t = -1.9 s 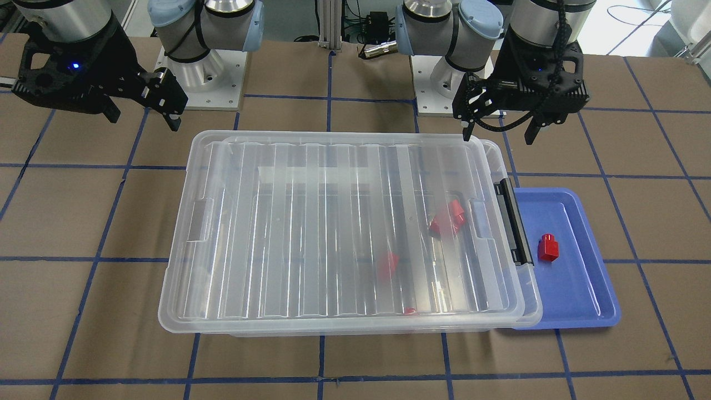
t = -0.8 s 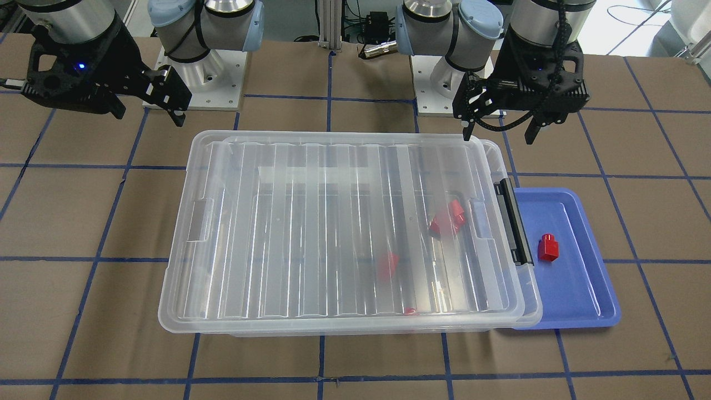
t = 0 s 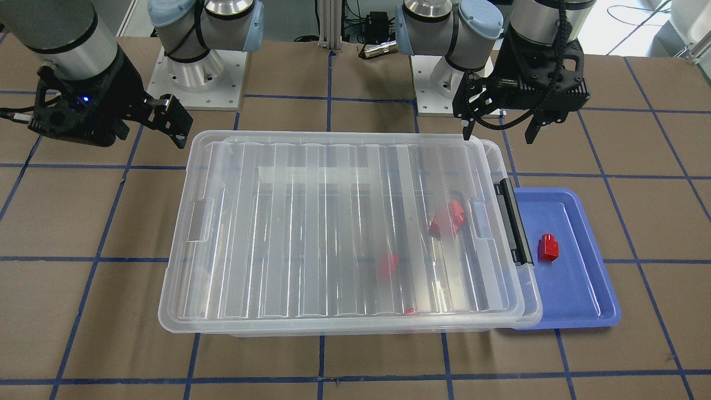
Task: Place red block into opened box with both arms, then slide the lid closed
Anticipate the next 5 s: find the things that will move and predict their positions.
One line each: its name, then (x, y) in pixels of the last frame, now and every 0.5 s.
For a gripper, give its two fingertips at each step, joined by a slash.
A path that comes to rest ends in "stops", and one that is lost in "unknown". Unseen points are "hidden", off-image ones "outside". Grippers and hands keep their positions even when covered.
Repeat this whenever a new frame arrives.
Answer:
clear plastic lid: (340, 230) (340, 230) (340, 230) (340, 230) (338, 230) (319, 230) (300, 230) (278, 230) (255, 230) (234, 230) (227, 230)
robot's left gripper: (525, 140)/(468, 137) (525, 141)/(468, 138) (525, 139)/(468, 136) (525, 139)/(469, 136) (525, 139)/(468, 136) (525, 139)/(468, 136) (525, 139)/(468, 136) (524, 139)/(466, 135) (540, 132)/(483, 130) (585, 156)/(535, 158) (588, 210)/(546, 208)
robot's right gripper: (182, 144)/(129, 136) (184, 187)/(133, 178) (188, 209)/(139, 201) (194, 220)/(147, 213) (192, 221)/(144, 213) (177, 223)/(129, 213) (153, 223)/(104, 214) (119, 222)/(68, 215) (97, 224)/(45, 218) (76, 222)/(22, 218) (66, 223)/(11, 219)

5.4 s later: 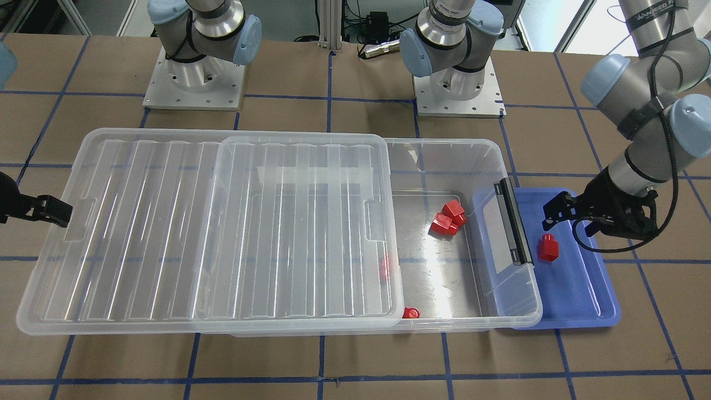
red block: (549, 248) (549, 248) (549, 248) (549, 248) (553, 247) (564, 244) (539, 238) (499, 230) (465, 226) (454, 235) (442, 243)
robot's left gripper: (584, 232)/(545, 227) (578, 243)/(541, 237) (571, 246)/(537, 241) (564, 247)/(535, 243) (559, 248)/(538, 245) (563, 246)/(550, 245) (579, 225)/(562, 222) (511, 209)/(492, 207) (466, 234)/(448, 231) (456, 245)/(440, 245) (447, 244)/(432, 245)
robot's right gripper: (63, 222)/(7, 217) (56, 215)/outside (54, 189)/outside (66, 187)/(2, 182) stops

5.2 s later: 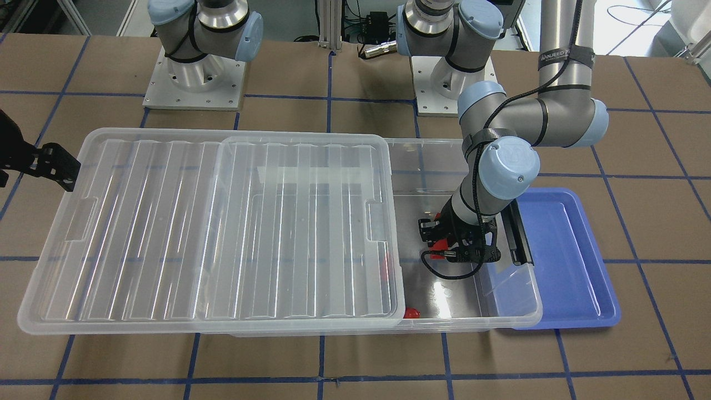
clear plastic lid: (221, 230) (221, 230) (221, 230) (221, 230) (221, 230) (221, 230) (221, 230) (223, 230) (229, 230) (234, 230) (280, 230)
robot's left gripper: (447, 243)/(431, 243) (464, 243)/(425, 244) (476, 223)/(431, 223) (501, 167)/(448, 165) (519, 148)/(462, 148) (515, 151)/(459, 151) (518, 143)/(462, 143) (519, 141)/(462, 141) stops
robot's right gripper: (70, 186)/(7, 181) (70, 185)/(8, 180) (70, 186)/(7, 181) (68, 191)/(6, 186) (47, 218)/outside (25, 233)/outside (40, 226)/outside (47, 220)/outside (55, 217)/(1, 213) (73, 220)/(18, 216) (109, 226)/(55, 220)

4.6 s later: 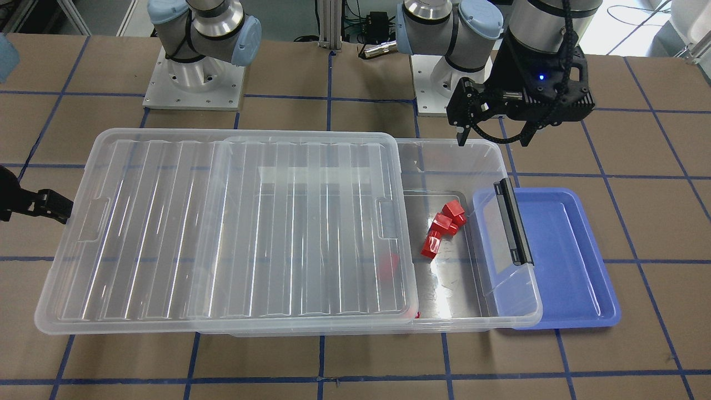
clear plastic lid: (235, 230) (290, 230) (313, 230) (332, 230) (344, 230) (351, 230) stops
robot's right gripper: (79, 221)/(24, 217) (118, 227)/(65, 220) (160, 229)/(109, 222) (169, 229)/(119, 221) (178, 229)/(127, 222) (163, 226)/(108, 219) (165, 169)/(109, 160) (189, 144)/(136, 139) (186, 139)/(133, 130) stops

